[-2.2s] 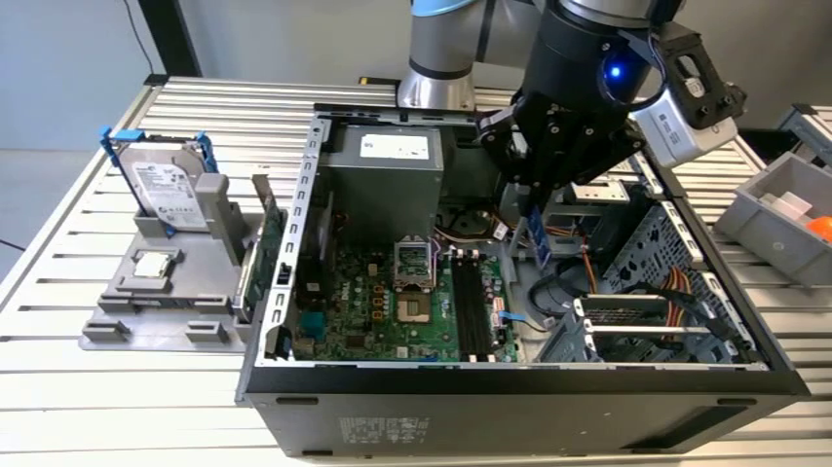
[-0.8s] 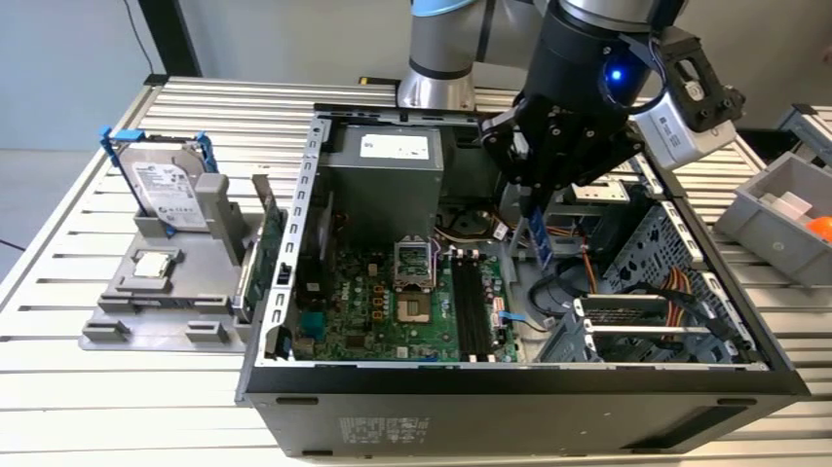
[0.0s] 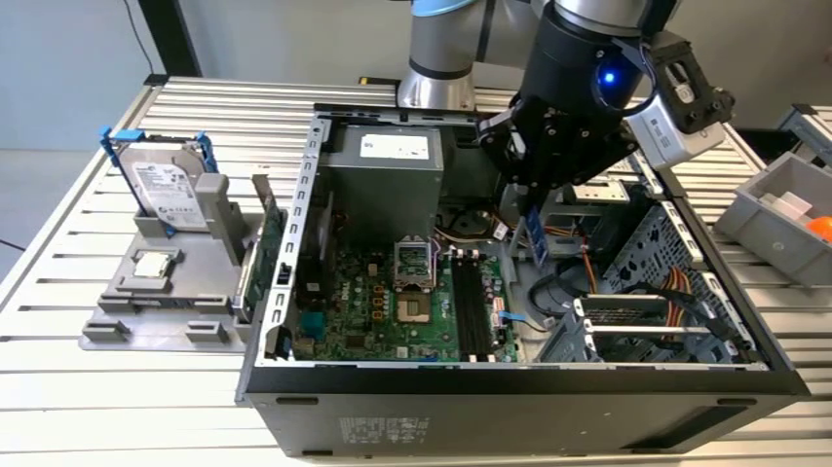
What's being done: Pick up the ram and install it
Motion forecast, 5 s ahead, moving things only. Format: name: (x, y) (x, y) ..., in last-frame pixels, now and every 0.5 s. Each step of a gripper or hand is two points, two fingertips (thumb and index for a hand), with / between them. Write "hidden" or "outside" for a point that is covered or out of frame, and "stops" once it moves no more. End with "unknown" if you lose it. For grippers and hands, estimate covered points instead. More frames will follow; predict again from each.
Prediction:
human hand on the left: outside outside outside outside outside (736, 87)/(724, 95) (710, 79)/(701, 87) (716, 81)/(709, 90) (781, 100)/(770, 110) (802, 97)/(791, 109) (811, 89)/(801, 103)

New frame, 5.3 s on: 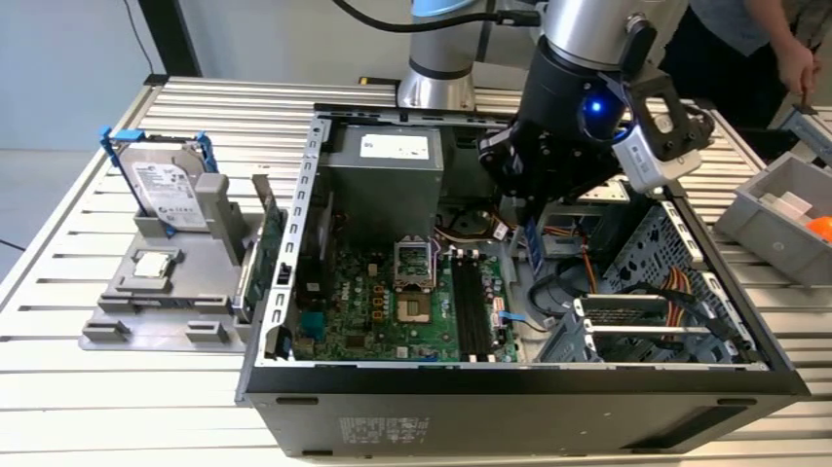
blue RAM module: (533, 243) (533, 244) (533, 244) (533, 244) (531, 247) (528, 249) (524, 252) (521, 255) (520, 257) stops
human hand on the left: (816, 84)/(807, 100) (810, 54)/(805, 67) (812, 29)/(806, 41) (815, 10)/(809, 21) (805, 50)/(796, 65) (815, 67)/(799, 85) (809, 67)/(790, 89) (811, 67)/(794, 88) (814, 67)/(800, 86) (817, 71)/(803, 88) (821, 74)/(806, 91)
human hand on the right: outside outside outside (806, 51)/(793, 66) outside outside (810, 53)/(819, 64) (813, 54)/(822, 68) (816, 56)/(826, 73) outside outside
gripper: (526, 219)/(526, 219) (525, 221)/(525, 221) (525, 221)/(525, 221) (525, 221)/(525, 221) (524, 224)/(524, 224) (520, 226)/(520, 226) (517, 229)/(517, 229) (516, 231)/(516, 231) (514, 234)/(514, 234) (511, 238)/(511, 238) (508, 240)/(508, 240)

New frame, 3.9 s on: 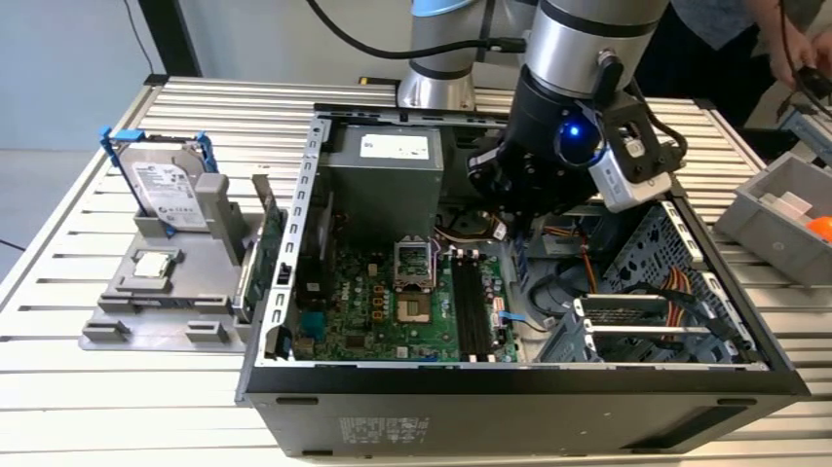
blue RAM module: (520, 257) (518, 259) (516, 261) (514, 263) (512, 265) (509, 269) (506, 273) (504, 277) (501, 281) (499, 284) (497, 288)
human hand on the left: (814, 66)/(799, 86) (817, 70)/(803, 88) (820, 74)/(806, 90) (823, 77)/(809, 93) (825, 81)/(811, 95) (821, 84)/(807, 98) (817, 88)/(804, 101) (818, 86)/(805, 99) (820, 83)/(806, 97) stops
gripper: (515, 233)/(515, 233) (511, 237)/(511, 237) (508, 240)/(508, 240) (508, 241)/(508, 241) (507, 244)/(507, 244) (505, 249)/(505, 249) (503, 254)/(503, 254) (502, 258)/(502, 258) (500, 263)/(500, 263) (498, 267)/(498, 267) (497, 271)/(497, 271)

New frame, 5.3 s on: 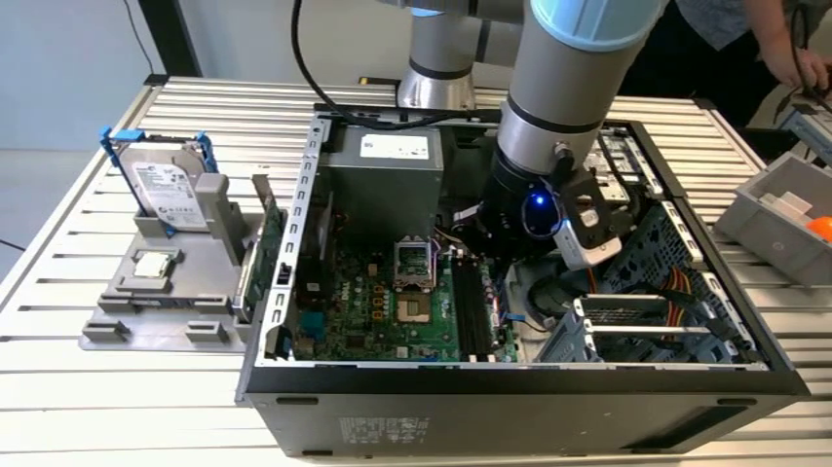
blue RAM module: (495, 291) (494, 292) (493, 294) (492, 295) (491, 298) (491, 300) (490, 302) stops
human hand on the left: (824, 77)/(810, 91) (824, 77)/(809, 92) (823, 78)/(809, 92) (823, 79)/(809, 93) (817, 86)/(800, 99) (809, 99)/(786, 109) (797, 104)/(779, 117) (789, 108)/(774, 122) (786, 109)/(772, 123) stops
human hand on the right: outside outside outside outside outside (813, 69)/(822, 90) (805, 77)/(817, 96) (801, 82)/(814, 100) stops
gripper: (496, 274)/(496, 274) (494, 276)/(494, 276) (492, 278)/(492, 278) (491, 282)/(491, 282) (491, 285)/(491, 285) (490, 288)/(490, 288) (489, 292)/(489, 292) stops

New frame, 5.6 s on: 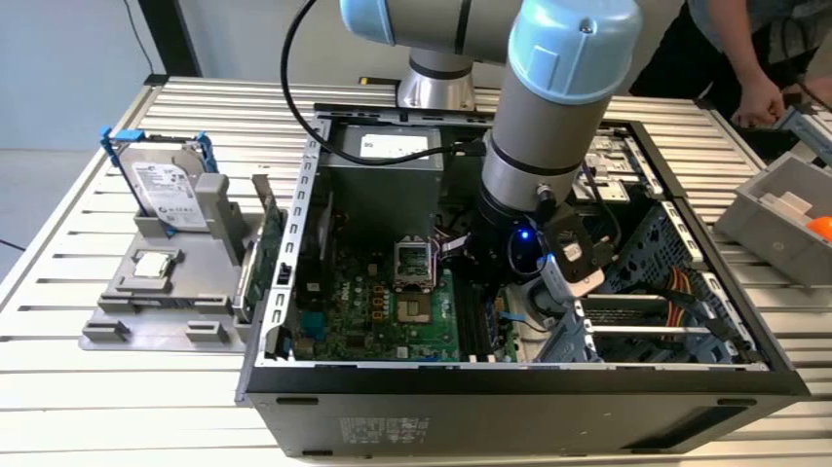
human hand on the left: (781, 112)/(768, 125) (771, 93)/(759, 103) (759, 85)/(747, 93) (746, 92)/(734, 101) (731, 98)/(719, 107) (707, 97)/(697, 103) (702, 97)/(693, 102) (703, 97)/(693, 102) (709, 96)/(697, 103) (724, 95)/(712, 105) (755, 78)/(741, 88)
gripper: (485, 297)/(485, 297) (486, 296)/(486, 296) (486, 296)/(486, 296) (485, 296)/(485, 296) (484, 297)/(484, 297) (484, 297)/(484, 297) (484, 297)/(484, 297) (484, 297)/(484, 297) (483, 299)/(483, 299) (482, 301)/(482, 301) (519, 295)/(449, 295)

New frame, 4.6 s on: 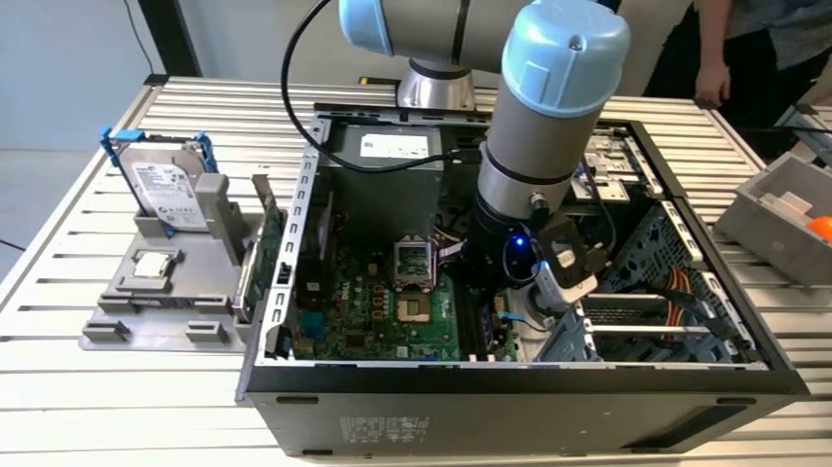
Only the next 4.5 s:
human hand on the left: (727, 95)/(715, 105) (762, 74)/(748, 84) (805, 59)/(790, 68) outside outside outside outside outside (824, 41)/(805, 50) (804, 40)/(787, 52)
gripper: (482, 301)/(482, 301) (519, 295)/(449, 295) (523, 287)/(451, 287) (527, 277)/(454, 277) (502, 280)/(477, 279) (489, 281)/(489, 281) stops

